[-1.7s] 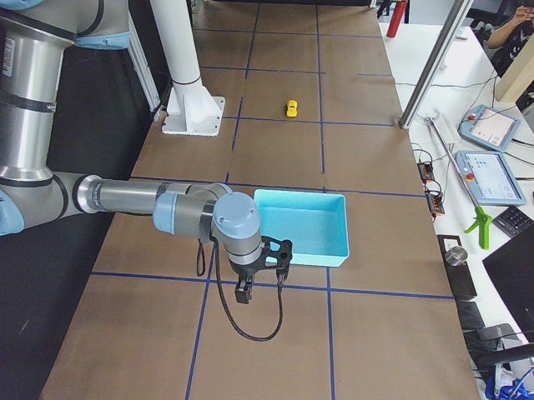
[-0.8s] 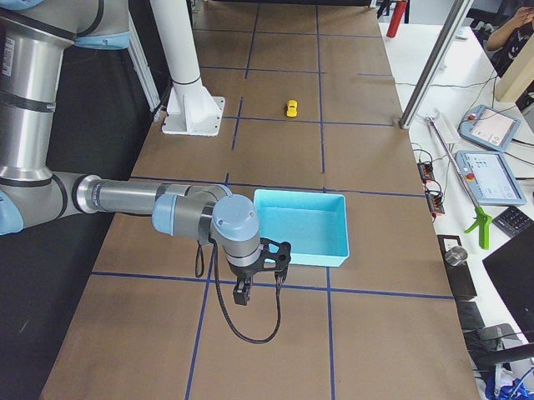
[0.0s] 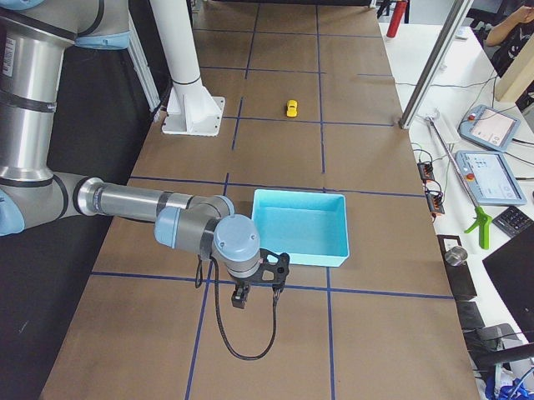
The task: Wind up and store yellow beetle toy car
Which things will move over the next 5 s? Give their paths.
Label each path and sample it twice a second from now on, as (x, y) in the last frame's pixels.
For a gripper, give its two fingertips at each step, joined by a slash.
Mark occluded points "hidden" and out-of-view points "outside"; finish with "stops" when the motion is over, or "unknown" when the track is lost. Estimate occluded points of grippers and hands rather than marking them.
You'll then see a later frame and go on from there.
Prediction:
robot's left gripper: outside outside outside (328, 17)/(312, 21) (319, 35)/(302, 36) (317, 52)/(299, 50) (308, 69)/(291, 67) (305, 85)/(287, 83) (302, 94)/(284, 93) (303, 99)/(286, 98) (305, 102)/(288, 101)
robot's right gripper: (252, 267)/(244, 299) (253, 261)/(248, 293) (251, 264)/(248, 296) (257, 264)/(259, 295) (266, 253)/(270, 283) (265, 254)/(269, 284) stops

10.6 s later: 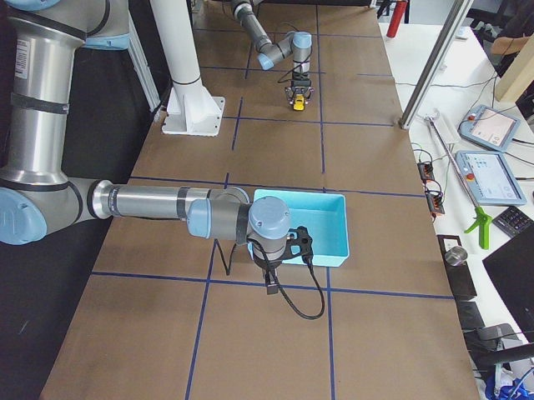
yellow beetle toy car: (299, 102) (298, 99) (298, 94) (298, 89) (297, 105) (296, 122) (294, 157) (293, 190) stops
robot's left gripper: (303, 105)/(294, 105) (303, 101)/(293, 101) (302, 98)/(293, 98) (303, 91)/(294, 91) (307, 82)/(294, 82) (311, 79)/(294, 79) (311, 76)/(295, 77) (309, 64)/(293, 65) (306, 47)/(290, 49) (307, 27)/(294, 31) outside/(303, 4)
robot's right gripper: (265, 256)/(270, 286) (266, 256)/(271, 286) (266, 255)/(271, 285) (266, 255)/(272, 285) (267, 254)/(272, 284) (267, 254)/(272, 283) (267, 253)/(272, 283) (267, 253)/(272, 283) (268, 250)/(274, 279) (272, 240)/(279, 269) (280, 223)/(291, 250)

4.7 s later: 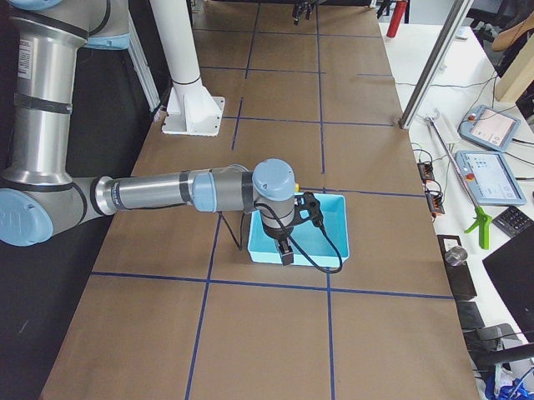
robot's left gripper: (308, 14)/(298, 19) outside outside outside outside outside outside outside outside stops
robot's right gripper: (276, 231)/(286, 259) (287, 214)/(300, 239) (298, 185)/(317, 202) (292, 173)/(314, 181) (281, 168)/(302, 172) (279, 178)/(301, 178) (280, 184)/(302, 184) (281, 186)/(303, 186) (282, 190)/(304, 190) (290, 193)/(301, 193) (291, 174)/(302, 174)

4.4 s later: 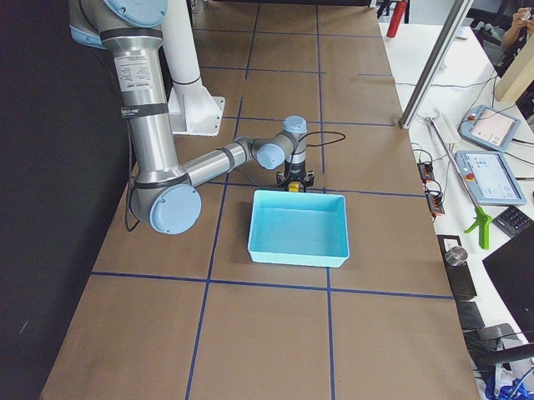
yellow beetle toy car: (294, 191) (292, 189) (290, 187) (290, 191) (292, 208) (295, 226) (297, 238) stops
robot's right gripper: (286, 193)/(304, 192) (291, 182)/(302, 182) (287, 166)/(299, 166) (286, 205)/(298, 204) (292, 232)/(304, 231) (291, 237)/(303, 236) (290, 236)/(303, 236) (282, 227)/(307, 227) (276, 223)/(303, 226) (263, 249)/(284, 273) (263, 261)/(260, 294)

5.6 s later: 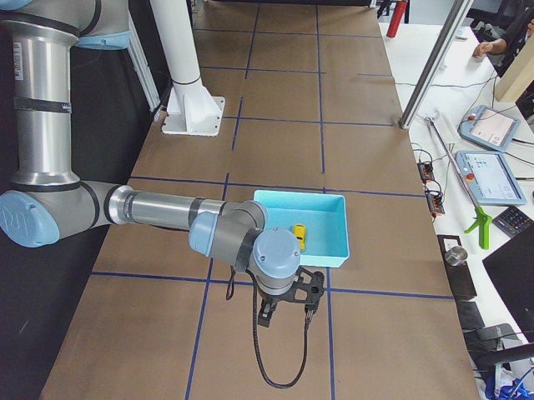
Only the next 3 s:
robot's right gripper: (281, 283)/(271, 316) (291, 266)/(284, 296) (285, 240)/(277, 268) (279, 247)/(272, 276) (275, 258)/(270, 288) (273, 263)/(267, 294) (271, 266)/(266, 297)

